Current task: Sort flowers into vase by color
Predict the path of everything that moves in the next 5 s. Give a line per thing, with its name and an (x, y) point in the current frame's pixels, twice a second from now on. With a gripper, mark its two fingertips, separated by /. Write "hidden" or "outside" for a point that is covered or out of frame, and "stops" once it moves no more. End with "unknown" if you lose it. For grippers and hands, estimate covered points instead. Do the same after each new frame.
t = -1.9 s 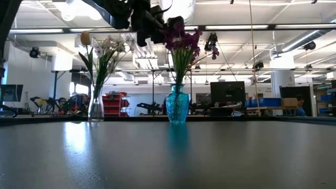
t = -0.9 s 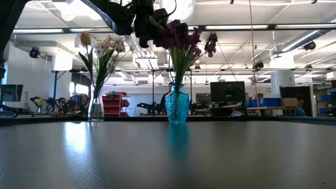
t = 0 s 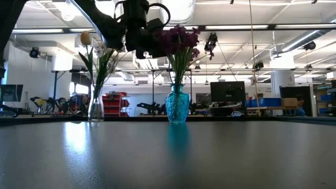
dark purple tulip: (169, 71) (165, 74) (161, 76) (157, 79) (156, 79) (155, 79) (155, 79) (156, 78) (158, 76) (161, 74) (165, 71)
robot's left gripper: (172, 53)/(173, 53) (166, 45)/(171, 44) (161, 47)/(165, 46) (158, 27)/(158, 27) (149, 55)/(150, 54) (143, 70)/(149, 61) (147, 76)/(152, 67) (144, 77)/(148, 70) (150, 74)/(151, 72) (156, 63)/(156, 63) (164, 57)/(164, 57)

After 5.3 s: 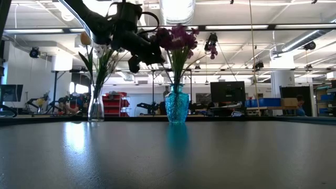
dark purple tulip: (166, 71) (167, 71) (168, 71) (168, 71) (164, 71) (162, 71) (161, 72) (160, 72) (159, 72) (157, 71) (155, 71)
robot's left gripper: (165, 61)/(165, 61) (172, 63)/(172, 63) (174, 64)/(176, 63) (170, 65)/(174, 63) (162, 66)/(166, 64) (153, 68)/(156, 67) (152, 64)/(156, 62) (145, 64)/(149, 63) (140, 61)/(144, 60) (126, 45)/(128, 43) (130, 35)/(130, 35)

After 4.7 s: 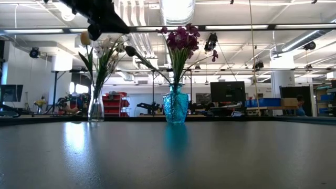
robot's left gripper: (129, 33)/(129, 33) (127, 48)/(127, 48) (111, 60)/(111, 60) (101, 60)/(101, 60) (91, 58)/(91, 58) (92, 56)/(92, 56) (94, 69)/(94, 69) (94, 76)/(94, 76) (94, 78)/(94, 78) stops
robot's right gripper: outside (230, 5)/(230, 6) (233, 45)/(233, 45) (241, 63)/(241, 63) (253, 61)/(253, 61) (262, 56)/(262, 56) (258, 68)/(258, 68) stops

